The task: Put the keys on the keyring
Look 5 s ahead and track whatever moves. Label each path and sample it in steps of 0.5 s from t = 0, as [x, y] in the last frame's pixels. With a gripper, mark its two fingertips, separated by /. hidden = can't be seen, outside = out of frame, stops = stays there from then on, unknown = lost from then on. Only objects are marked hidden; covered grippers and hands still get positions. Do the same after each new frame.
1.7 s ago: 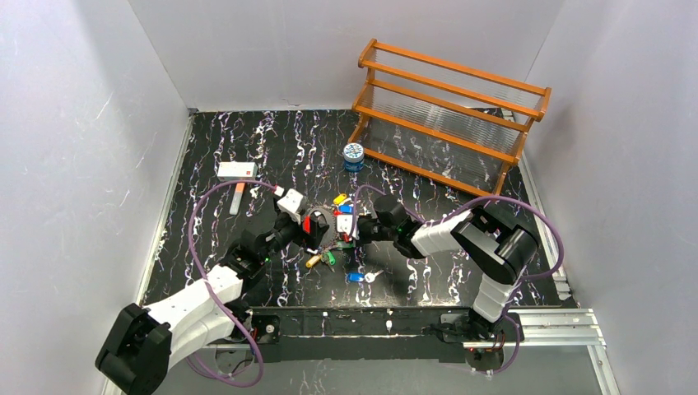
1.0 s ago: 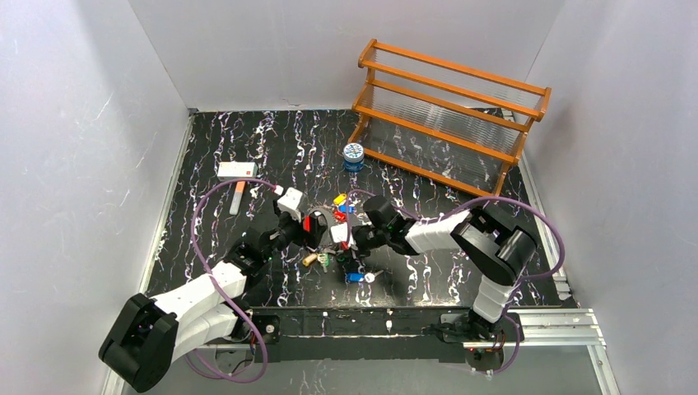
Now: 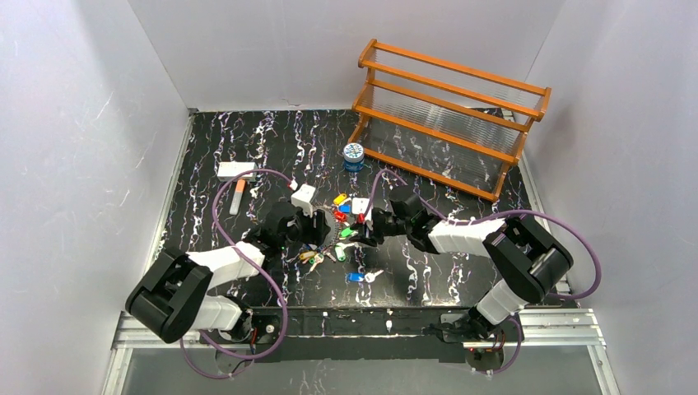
robot's left gripper: [317, 223]/[330, 227] [315, 236]/[326, 236] [310, 244]/[322, 240] [301, 231]/[317, 228] [299, 231]/[316, 228] [300, 226]/[318, 224] [314, 223]/[327, 224] [329, 233]/[332, 233] [321, 247]/[324, 247] [313, 240]/[320, 240] [310, 229]/[320, 230]
robot's right gripper: [349, 240]/[349, 229] [349, 240]/[350, 230] [339, 250]/[339, 242] [334, 245]/[335, 238] [336, 242]/[337, 235] [343, 237]/[344, 229] [354, 218]/[356, 211] [349, 235]/[350, 229] [342, 260]/[342, 254] [343, 243]/[343, 233] [337, 246]/[337, 238]

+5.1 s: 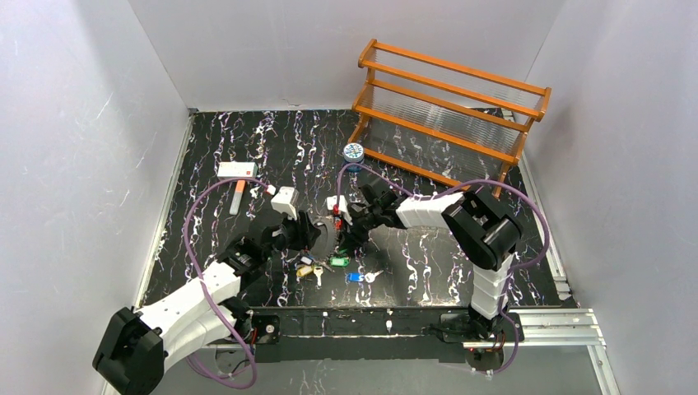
robot's left gripper: [310, 229]/[320, 230] [310, 229]/[321, 231] [312, 231]/[323, 233] [313, 232]/[324, 233] [313, 232]/[325, 234] [313, 232]/[325, 234] [311, 232]/[324, 233] [316, 231]/[330, 233] [319, 233]/[332, 236] stops
robot's right gripper: [339, 250]/[338, 242] [346, 264]/[345, 255] [349, 267]/[348, 259] [345, 273]/[344, 264] [342, 257]/[343, 250] [352, 231]/[356, 222] [354, 218]/[366, 197] [367, 195]/[381, 186] [363, 211]/[374, 199] [344, 266]/[347, 247] [343, 270]/[346, 254]

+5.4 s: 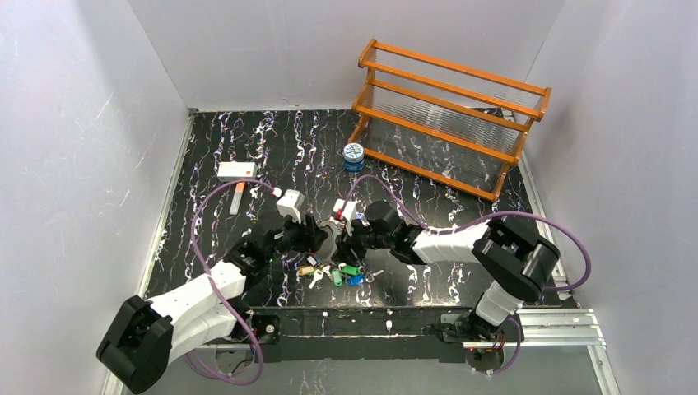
robot's left gripper: [314, 230]/[327, 232] [291, 224]/[306, 225] [284, 230]/[299, 228] [283, 230]/[297, 226] [283, 230]/[297, 226] [283, 230]/[298, 226] [283, 230]/[298, 226] [282, 230]/[297, 226] [291, 220]/[305, 220] [318, 225]/[328, 233] [337, 244]/[340, 250]
robot's right gripper: [331, 258]/[337, 243] [328, 250]/[332, 246] [330, 256]/[336, 252] [332, 261]/[340, 257] [327, 261]/[337, 256] [325, 262]/[332, 257] [329, 261]/[333, 259] [333, 257]/[333, 257] [330, 236]/[330, 236] [338, 233]/[338, 233] [338, 232]/[338, 232]

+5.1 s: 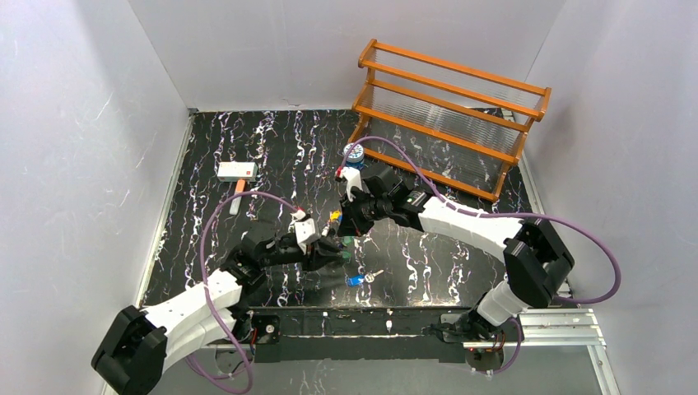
robot's left gripper: [342, 253]/[343, 256] [337, 252]/[338, 257] [328, 235]/[332, 243] [335, 236]/[337, 238] [334, 237]/[334, 237] [332, 240]/[332, 240] [330, 244]/[330, 244] [328, 246]/[329, 254] [333, 233]/[336, 242] [342, 235]/[344, 242] [343, 237]/[343, 237]

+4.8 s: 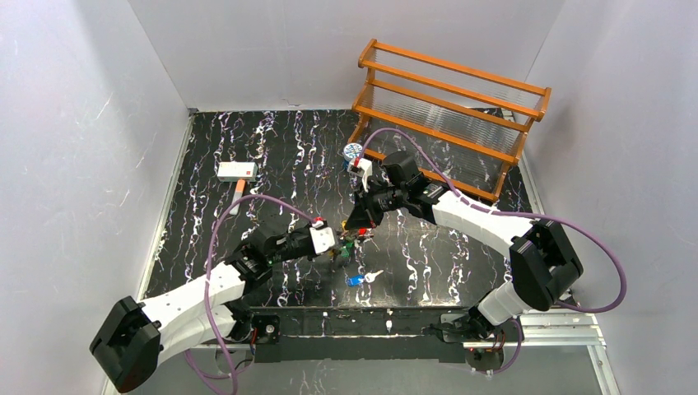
robot's left gripper: [343, 236]/[344, 239] [339, 235]/[339, 235] [334, 235]/[334, 235] [329, 236]/[329, 236] [324, 227]/[328, 234] [335, 226]/[338, 233] [334, 220]/[338, 227] [329, 222]/[333, 227] [339, 224]/[342, 230] [344, 232]/[347, 238] [337, 230]/[341, 236]

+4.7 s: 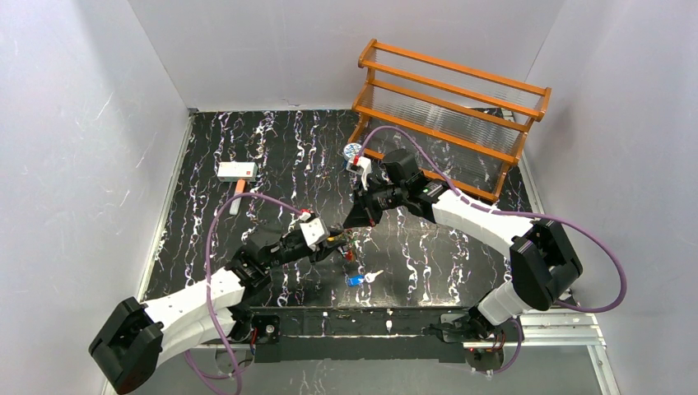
large keyring with colored tagged keys: [345, 243] [342, 246] [339, 249] [339, 250] [339, 250] [340, 250] [340, 250] [339, 250] [340, 250] [326, 241] [313, 240]
robot's left gripper: [344, 235]/[347, 240] [330, 224]/[334, 229] [329, 227]/[333, 233] [341, 243]/[344, 249] [344, 246]/[347, 251] [346, 244]/[347, 246] [347, 246]/[347, 246] [342, 244]/[342, 244] [340, 241]/[340, 241] [329, 229]/[329, 229] [310, 229]/[310, 229]
robot's right gripper: [343, 224]/[343, 224] [343, 219]/[343, 219] [350, 241]/[350, 241] [348, 243]/[348, 243] [347, 245]/[347, 245] [345, 243]/[345, 243] [344, 246]/[344, 234] [342, 227]/[347, 203] [343, 226]/[345, 217] [350, 228]/[353, 219] [356, 265]/[359, 250]

